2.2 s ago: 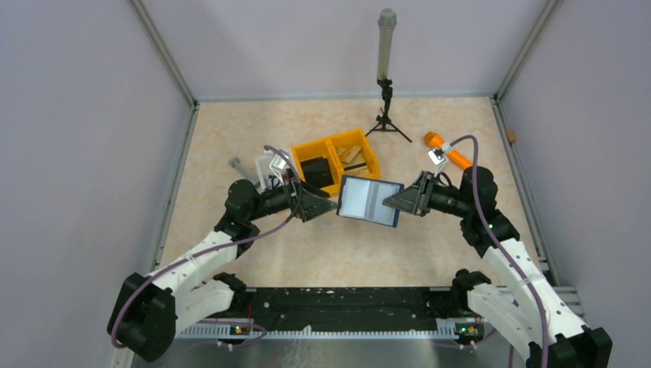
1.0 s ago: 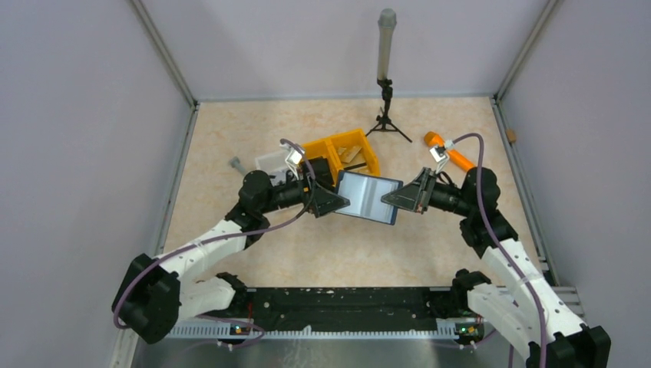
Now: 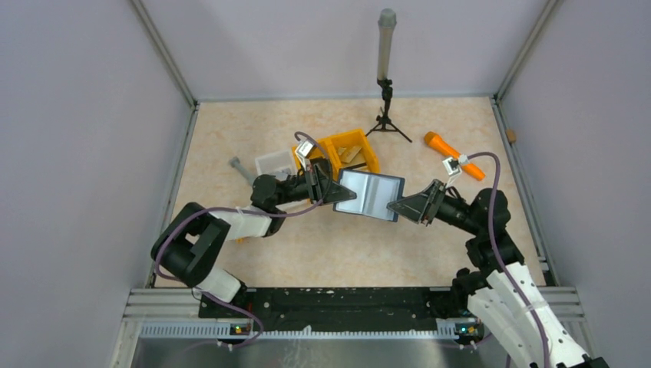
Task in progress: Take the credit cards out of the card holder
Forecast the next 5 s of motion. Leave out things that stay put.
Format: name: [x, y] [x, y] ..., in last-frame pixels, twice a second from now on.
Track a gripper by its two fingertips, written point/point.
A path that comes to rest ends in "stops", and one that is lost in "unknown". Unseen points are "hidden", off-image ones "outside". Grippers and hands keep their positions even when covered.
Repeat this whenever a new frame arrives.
dark blue card holder: [368, 195] [371, 198] [374, 200] [381, 204] [382, 203] [382, 203] [382, 205] [386, 202] [389, 198] stops
robot's left gripper: [356, 193]/[356, 193] [358, 196]/[358, 196] [367, 202]/[367, 202] [374, 206]/[374, 206] [375, 205]/[375, 205] [376, 204]/[377, 206] [369, 202]/[379, 209] [367, 196]/[383, 205] [387, 192]/[404, 202] [384, 199]/[401, 214] [382, 201]/[399, 219]

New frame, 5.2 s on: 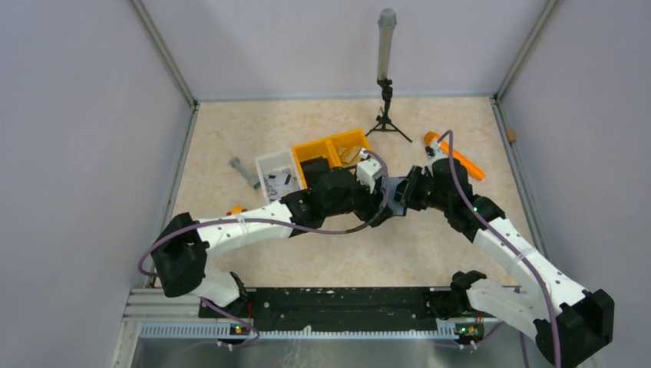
dark blue card holder: [390, 197] [382, 201] [374, 205] [367, 207] stops
robot's left gripper: [381, 200]/[394, 212] [365, 201]/[368, 202] [357, 201]/[362, 206] [354, 201]/[354, 201] [352, 205]/[352, 205] [351, 207]/[351, 207] [351, 208]/[351, 208] [341, 201]/[349, 206] [337, 202]/[344, 206] [364, 209]/[367, 210] [364, 203]/[368, 204]
robot's right gripper: [387, 194]/[389, 195] [384, 196]/[385, 196] [374, 205]/[375, 205] [372, 207]/[377, 205] [375, 215]/[376, 214] [380, 208]/[382, 207] [380, 208]/[381, 208] [380, 210]/[381, 210] [386, 205]/[386, 205] stops

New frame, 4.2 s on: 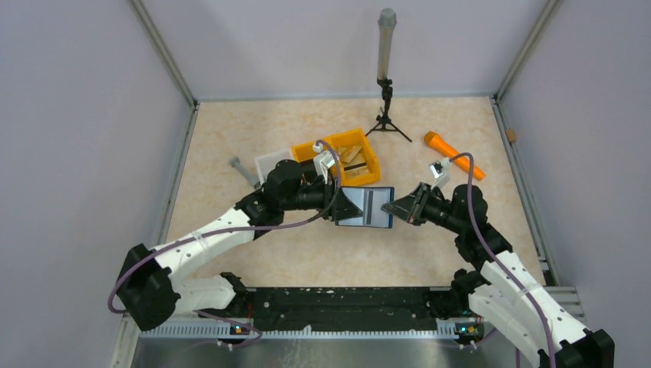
robot's left gripper: [359, 210]/[362, 212] [364, 203]/[367, 205] [363, 203]/[367, 204] [364, 201]/[366, 201] [361, 200]/[362, 200] [361, 199]/[361, 199] [361, 202]/[362, 202] [362, 206]/[365, 207] [363, 201]/[363, 201] [355, 202]/[355, 202] [358, 209]/[358, 210]

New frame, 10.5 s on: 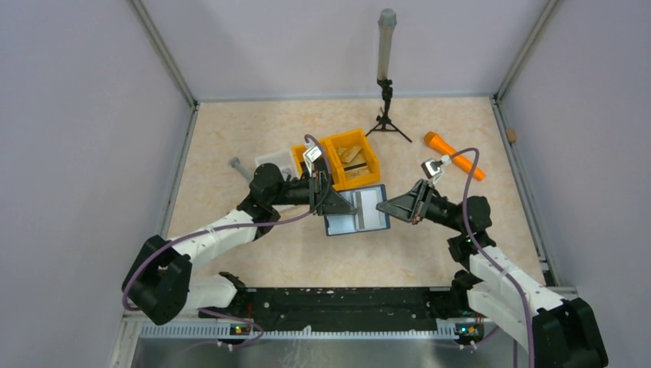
dark blue card holder: [357, 210] [358, 207] [357, 208] [355, 210] [354, 212] [358, 229] [358, 235] [360, 239] stops
robot's left gripper: [357, 209]/[357, 210] [359, 207]/[359, 207] [358, 205]/[358, 205] [351, 209]/[351, 209] [348, 211]/[350, 213] [339, 223]/[348, 226] [351, 235]/[351, 236] [353, 238]/[353, 238] stops
robot's right gripper: [376, 205]/[376, 205] [376, 203]/[376, 203] [375, 202]/[375, 202] [375, 205]/[375, 205] [374, 207]/[374, 207] [373, 225]/[373, 225] [373, 229]/[373, 229] [374, 235]/[375, 235] [375, 235]/[378, 235] [377, 234]/[379, 234] [377, 239]/[379, 240]

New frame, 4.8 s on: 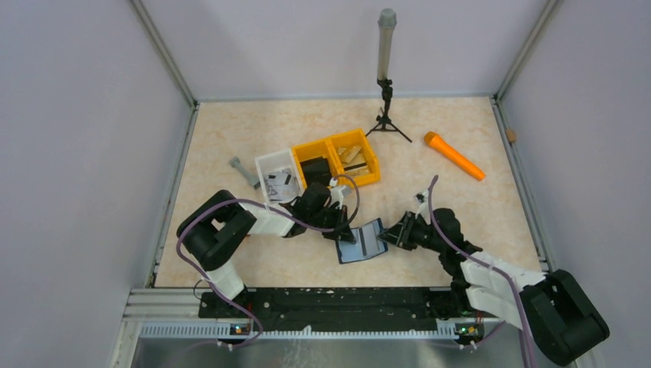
dark blue card holder: [361, 242] [362, 242] [362, 242] [362, 242] [362, 242] [361, 242] [361, 242] [359, 234] [357, 225] stops
robot's left gripper: [356, 241]/[356, 241] [356, 241]/[356, 241] [357, 242]/[357, 242] [357, 242]/[357, 242] [357, 242]/[357, 242] [357, 242]/[357, 242] [358, 242]/[358, 242] [354, 242]/[354, 242] [349, 229]/[349, 229] [355, 223]/[356, 222] [354, 223]/[357, 222]
robot's right gripper: [378, 235]/[380, 236] [376, 239]/[379, 240] [374, 239]/[379, 240] [375, 233]/[378, 233] [374, 237]/[379, 238] [376, 235]/[378, 235] [376, 236]/[377, 236] [375, 234]/[376, 234] [374, 220]/[375, 220] stops

